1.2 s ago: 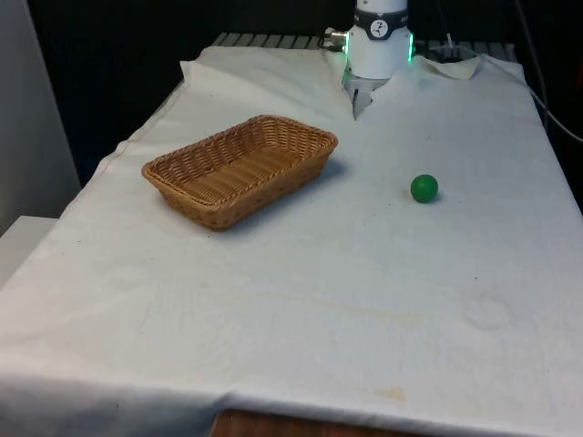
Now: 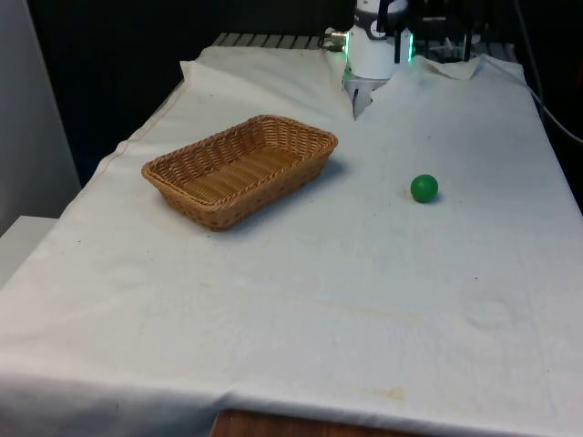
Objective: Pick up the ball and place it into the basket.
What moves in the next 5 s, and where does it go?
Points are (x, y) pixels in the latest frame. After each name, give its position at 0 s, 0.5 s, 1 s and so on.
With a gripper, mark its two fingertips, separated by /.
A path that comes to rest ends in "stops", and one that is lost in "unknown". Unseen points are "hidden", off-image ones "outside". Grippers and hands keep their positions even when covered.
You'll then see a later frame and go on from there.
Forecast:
green ball: (424, 188) (424, 188) (424, 188) (424, 188) (424, 188) (424, 188) (425, 186) (428, 179) (426, 153) (419, 123) (389, 107)
black two-finger gripper: (397, 62)/(466, 60) (401, 101)/(468, 102) (402, 132)/(465, 136) (392, 153)/(454, 157) (394, 168)/(455, 173) (396, 183)/(456, 189) (401, 191)/(452, 197) (412, 190)/(441, 193) (411, 166)/(437, 168) (404, 138)/(429, 139) (375, 123)/(400, 124)

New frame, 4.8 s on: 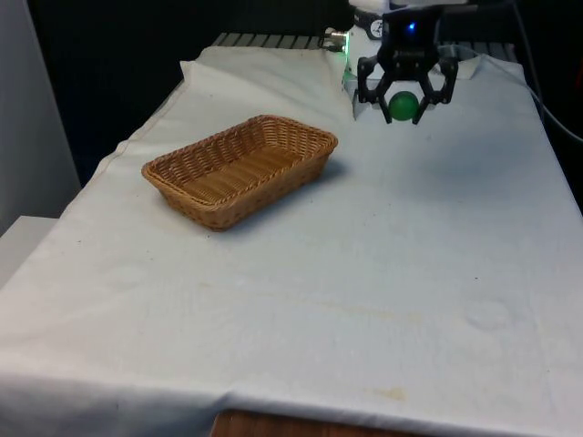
green ball: (404, 106) (367, 109) (331, 114) (302, 120) (275, 127) (248, 134) (247, 154) (255, 165) (255, 165) (259, 166) (266, 170)
black two-finger gripper: (389, 122)/(414, 123) (353, 124)/(379, 126) (318, 128)/(343, 130) (289, 133)/(313, 136) (261, 138)/(285, 143) (233, 144)/(257, 149) (231, 161)/(258, 168) (222, 158)/(270, 170) (218, 138)/(273, 150) (234, 116)/(291, 129) (264, 98)/(323, 109)

